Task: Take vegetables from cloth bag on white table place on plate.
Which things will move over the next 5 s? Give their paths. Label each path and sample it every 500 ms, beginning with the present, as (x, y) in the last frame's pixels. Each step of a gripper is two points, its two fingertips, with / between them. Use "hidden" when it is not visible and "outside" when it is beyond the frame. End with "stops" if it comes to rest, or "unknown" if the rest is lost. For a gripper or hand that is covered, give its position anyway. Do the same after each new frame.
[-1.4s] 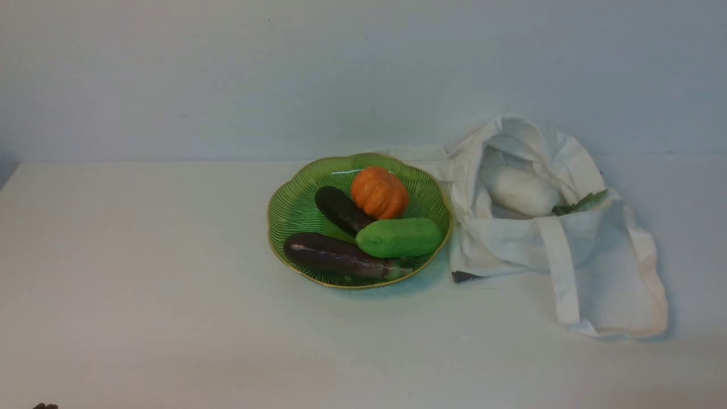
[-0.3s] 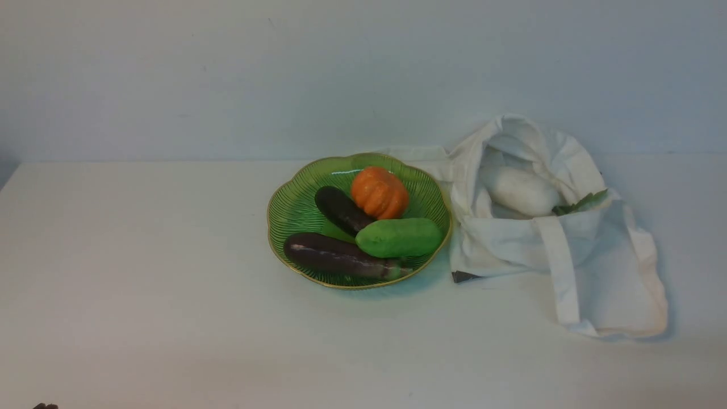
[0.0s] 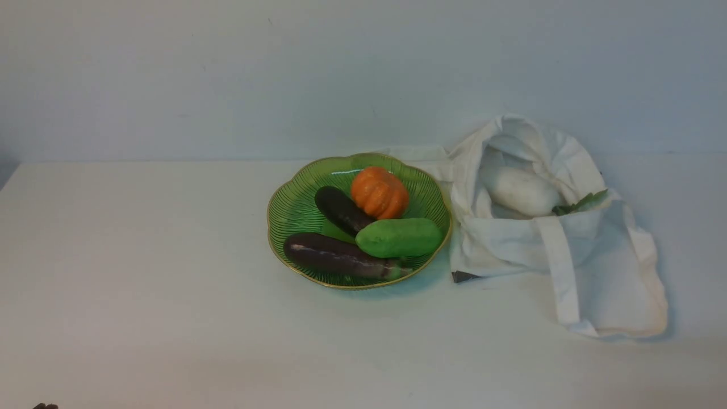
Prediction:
white radish with green leaves: (524, 191) (524, 191) (524, 191) (524, 191) (524, 191) (524, 191) (523, 191) (525, 185) (536, 157) (488, 147) (326, 186)
robot's right gripper: outside outside outside outside (692, 220)/(692, 220) (581, 169)/(606, 167) (522, 185)/(563, 178) (509, 201)/(542, 196) (554, 164)/(592, 152) (480, 152)/(519, 153) (323, 198)/(360, 193)

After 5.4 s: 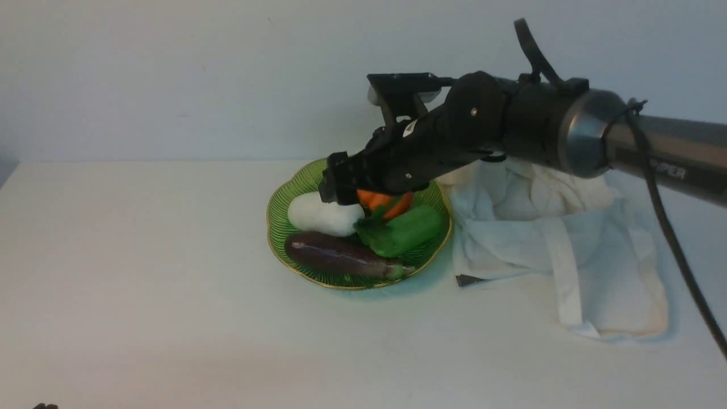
robot's right gripper: (325, 192)/(371, 184) (433, 61)/(474, 48) outside outside outside outside outside outside outside stops

